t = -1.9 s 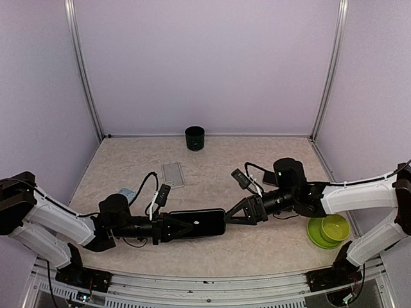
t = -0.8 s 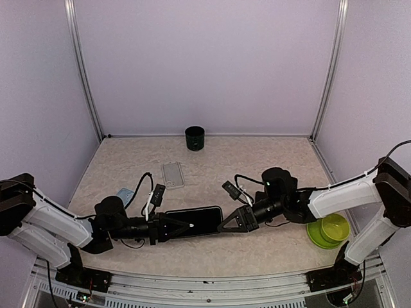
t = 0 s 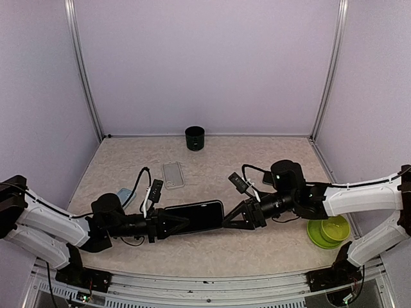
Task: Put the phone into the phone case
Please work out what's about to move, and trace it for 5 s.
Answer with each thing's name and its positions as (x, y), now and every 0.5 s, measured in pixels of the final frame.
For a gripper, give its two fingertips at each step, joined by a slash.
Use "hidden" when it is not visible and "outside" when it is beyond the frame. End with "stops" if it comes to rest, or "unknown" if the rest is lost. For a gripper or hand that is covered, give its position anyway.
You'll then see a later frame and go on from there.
black phone in dark case: (194, 217) (194, 223) (195, 229) (196, 233) (197, 235) (197, 238) (198, 240) (198, 242) (200, 242) (201, 244) (209, 228)
robot's left gripper: (188, 219)/(188, 221) (188, 225)/(188, 226) (189, 231)/(189, 233) (191, 235)/(191, 236) (191, 236)/(192, 237) (191, 237)/(192, 239) (192, 240)/(192, 242) (192, 242)/(192, 244) (194, 241)/(194, 243) (193, 247)/(193, 249) (180, 216)/(182, 225)
robot's right gripper: (223, 225)/(223, 222) (227, 222)/(228, 216) (224, 221)/(228, 216) (221, 221)/(222, 219) (220, 224)/(221, 222) (219, 226)/(221, 223) (222, 230)/(222, 229) (226, 227)/(225, 226) (215, 237)/(217, 231) (212, 248)/(213, 247) (221, 235)/(222, 233)

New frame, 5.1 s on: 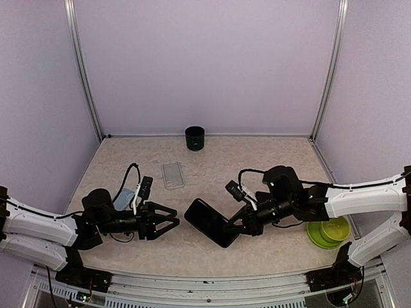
black phone in dark case: (212, 223) (211, 206) (210, 204) (209, 212) (209, 228) (206, 236) (206, 240) (206, 242) (206, 244) (209, 244) (211, 243)
robot's left gripper: (176, 213)/(178, 221) (184, 206)/(186, 211) (198, 197)/(198, 199) (198, 199)/(198, 200) (201, 223)/(201, 225) (200, 229)/(200, 231) (199, 231)/(200, 233) (199, 234)/(200, 235) (200, 235)/(200, 237) (200, 236)/(200, 238) (205, 233)/(206, 234)
robot's right gripper: (224, 228)/(225, 227) (225, 215)/(226, 214) (222, 215)/(222, 214) (221, 219)/(221, 215) (216, 216)/(220, 207) (216, 219)/(217, 218) (217, 223)/(218, 220) (215, 225)/(217, 222) (215, 222)/(218, 216) (215, 225)/(215, 225) (220, 224)/(220, 224)

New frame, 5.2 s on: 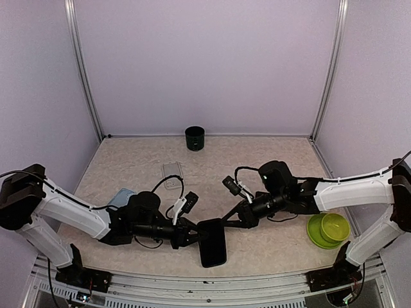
black phone in dark case: (212, 243) (208, 235) (203, 225) (201, 215) (201, 214) (201, 213) (201, 213) (203, 215) (204, 218) (210, 202) (218, 179)
robot's left gripper: (205, 232)/(207, 234) (205, 229)/(206, 230) (197, 217)/(199, 218) (194, 207)/(196, 208) (194, 205)/(196, 205) (194, 205)/(196, 205) (193, 205)/(194, 205) (191, 205)/(193, 205) (183, 199)/(191, 198) (160, 194)/(172, 192) (151, 205)/(163, 201)
robot's right gripper: (220, 224)/(221, 223) (220, 224)/(224, 219) (216, 218)/(229, 205) (201, 225)/(221, 210) (193, 223)/(215, 207) (191, 221)/(213, 207) (191, 220)/(209, 208) (189, 220)/(208, 207) (191, 222)/(210, 210) (201, 206)/(221, 198) (208, 178)/(228, 174)

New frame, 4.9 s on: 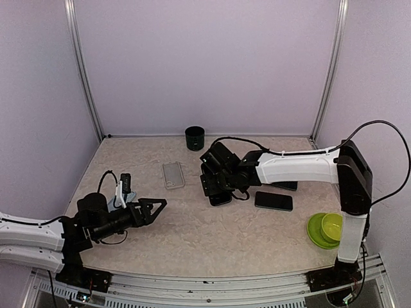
black phone in dark case: (216, 185) (222, 166) (227, 157) (237, 161) (239, 161) stops
robot's left gripper: (152, 204)/(165, 201) (151, 209)/(164, 207) (150, 211)/(163, 207) (150, 212)/(164, 209) (150, 212)/(164, 209) (151, 212)/(165, 209) (151, 213)/(164, 209) (151, 212)/(164, 209) (149, 211)/(164, 207) (145, 210)/(162, 205) (145, 208)/(163, 202)
robot's right gripper: (206, 185)/(226, 180) (214, 164)/(232, 161) (220, 155)/(237, 153) (230, 159)/(247, 157) (233, 158)/(249, 157) (233, 160)/(250, 159) (233, 162)/(253, 161) (234, 154)/(255, 150) (249, 176)/(269, 166) (256, 185)/(272, 170) (258, 202)/(272, 186)

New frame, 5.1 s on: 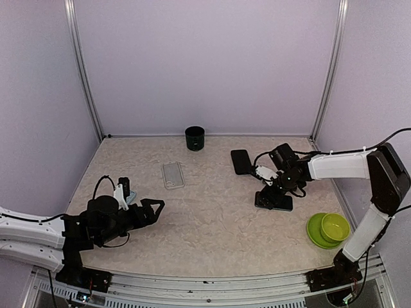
black phone with teal edge: (274, 201) (274, 201) (274, 201) (274, 201) (274, 202) (275, 203) (271, 206) (253, 208) (239, 208) (237, 209) (235, 210)
robot's left gripper: (145, 209)/(163, 203) (146, 210)/(163, 203) (145, 212)/(162, 206) (145, 213)/(162, 207) (146, 213)/(163, 207) (147, 214)/(163, 207) (146, 214)/(163, 207) (147, 215)/(163, 208) stops
robot's right gripper: (258, 204)/(272, 188) (256, 208)/(269, 192) (255, 206)/(267, 191) (251, 203)/(262, 192) (256, 208)/(270, 192) (257, 206)/(268, 193) (253, 204)/(265, 193) (232, 203)/(246, 194) (215, 206)/(233, 195) (224, 217)/(238, 202) (223, 214)/(235, 202)

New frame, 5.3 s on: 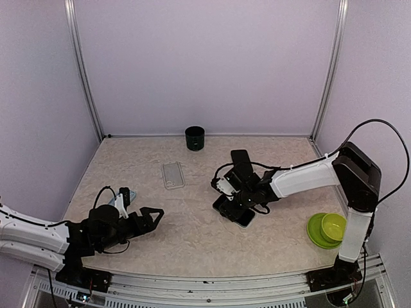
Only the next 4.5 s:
black phone with teal edge: (234, 210) (226, 217) (219, 224) (215, 227) (211, 230) (211, 228) (209, 223) (206, 218) (205, 215) (205, 210)
robot's left gripper: (146, 218)/(163, 211) (157, 215)/(174, 211) (179, 213)/(193, 212) (192, 216)/(201, 217) (196, 218)/(201, 218) (198, 218)/(199, 218) (195, 215)/(196, 215) (191, 210)/(192, 210) (190, 209)/(191, 209) (189, 202)/(190, 202)
robot's right gripper: (222, 214)/(234, 201) (220, 225)/(231, 207) (209, 228)/(220, 208) (204, 233)/(214, 212) (200, 236)/(210, 215) (201, 236)/(211, 214) (204, 225)/(223, 197) (220, 202)/(247, 179) (251, 185)/(277, 175) (245, 188)/(266, 186)

